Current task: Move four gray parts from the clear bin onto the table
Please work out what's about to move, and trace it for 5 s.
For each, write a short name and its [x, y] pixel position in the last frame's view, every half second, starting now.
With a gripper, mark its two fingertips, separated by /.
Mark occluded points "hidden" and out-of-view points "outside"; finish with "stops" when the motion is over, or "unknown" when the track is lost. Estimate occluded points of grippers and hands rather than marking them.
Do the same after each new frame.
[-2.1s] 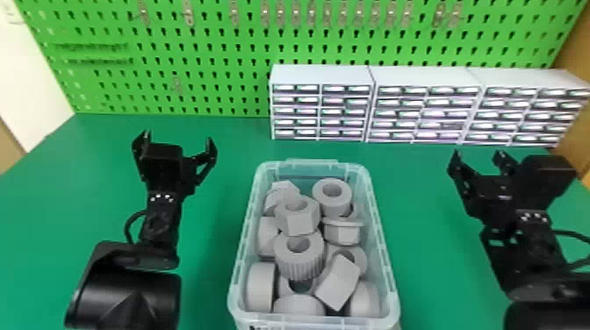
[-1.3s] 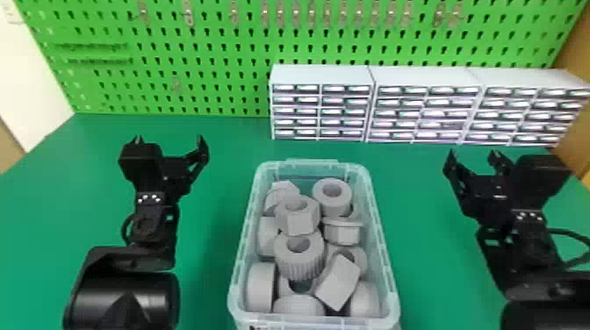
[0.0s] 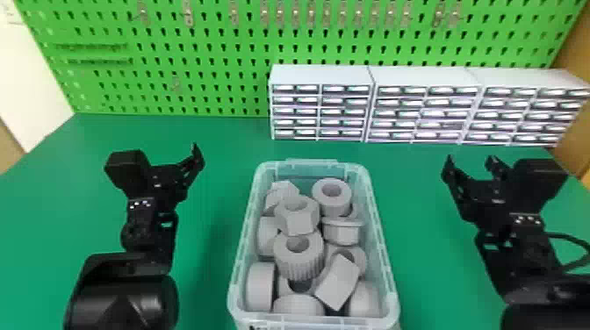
robot's right gripper: [455, 154]/[491, 155] [454, 158]/[489, 159] [455, 157]/[491, 158] [461, 150]/[497, 152] [462, 149]/[498, 150] [464, 149]/[501, 150] [464, 148]/[501, 149] [435, 133]/[470, 129] [415, 136]/[447, 131] [395, 143]/[424, 136] [366, 143]/[392, 136]

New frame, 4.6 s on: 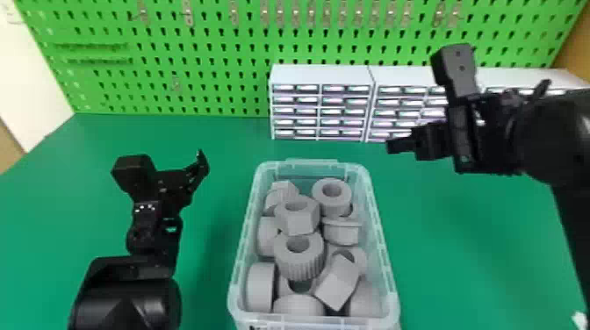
robot's left gripper: [153, 156]/[202, 151] [154, 157]/[204, 152] [158, 155]/[207, 151] [162, 154]/[210, 150] [163, 153]/[211, 149] [163, 153]/[212, 149] [164, 151]/[213, 147] stops
robot's right gripper: [389, 143]/[418, 136] [362, 143]/[388, 135] [348, 148]/[370, 138] [336, 163]/[359, 152] [323, 178]/[345, 166] [321, 188]/[343, 174] [321, 196]/[343, 181] [318, 202]/[339, 186] [317, 206]/[337, 191] [319, 212]/[340, 196] [322, 212]/[334, 202]

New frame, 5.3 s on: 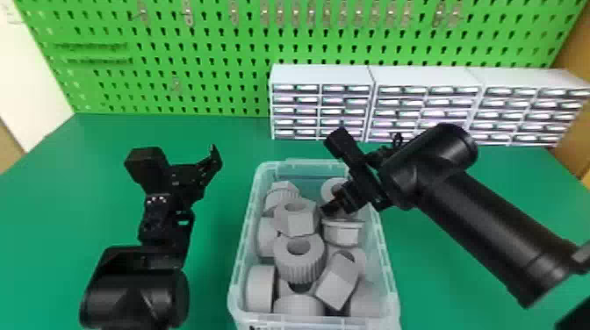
gray round ring nut: [339, 196] [338, 197] [340, 197] [340, 197] [340, 197] [337, 194] [334, 189] [327, 177] [339, 155] [370, 148] [407, 148]
robot's right gripper: [323, 209]/[332, 202] [321, 197]/[334, 187] [325, 190]/[340, 179] [325, 198]/[340, 187] [323, 203]/[335, 193] [327, 203]/[333, 199] [318, 195]/[324, 190] [309, 181]/[316, 176] [323, 158]/[330, 153] [351, 147]/[359, 143] [390, 146]/[398, 144]

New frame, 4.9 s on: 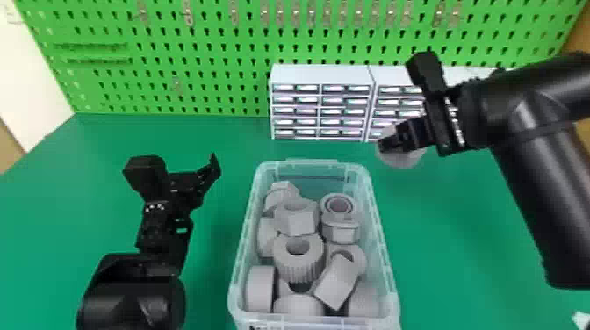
gray round ring nut: [400, 147] [436, 156] [444, 178] [451, 200] [459, 222] [458, 233] [457, 238] stops
robot's right gripper: [382, 145]/[391, 143] [417, 152]/[426, 151] [436, 169]/[446, 168] [440, 192]/[450, 192] [439, 217]/[448, 217] [438, 230]/[447, 229] [436, 233]/[448, 233] [429, 226]/[451, 225] [418, 192]/[441, 189] [397, 167]/[419, 163] [376, 161]/[398, 155]

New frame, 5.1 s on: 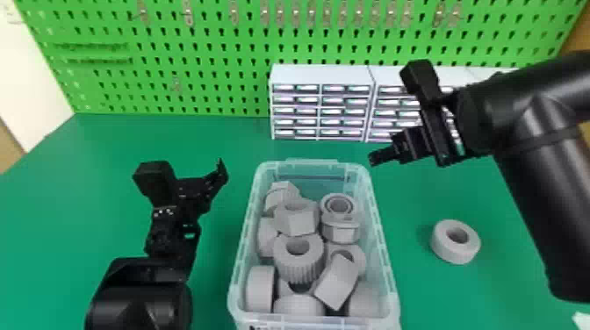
robot's right gripper: [372, 159]/[393, 154] [350, 157]/[371, 150] [329, 162]/[349, 154] [315, 173]/[334, 166] [307, 184]/[325, 179] [295, 190]/[313, 184] [285, 198]/[303, 190] [283, 203]/[301, 194] [278, 211]/[296, 200] [274, 220]/[292, 209] [275, 228]/[292, 218]

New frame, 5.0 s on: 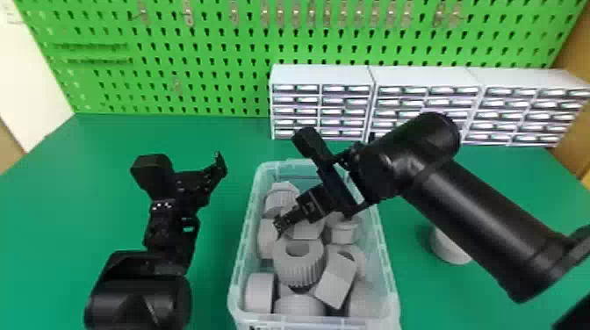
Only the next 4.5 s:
gray hex nut: [301, 221] [300, 224] [298, 220] [300, 207] [311, 193] [338, 179] [365, 165] [391, 159] [417, 166] [426, 179]
robot's right gripper: [275, 228]/[292, 218] [280, 225]/[288, 220] [280, 220]/[286, 216] [282, 210]/[289, 207] [282, 189]/[289, 186] [302, 169]/[309, 166] [338, 151]/[345, 149] [377, 152]/[385, 151] [404, 158]/[412, 158] [407, 170]/[415, 170]

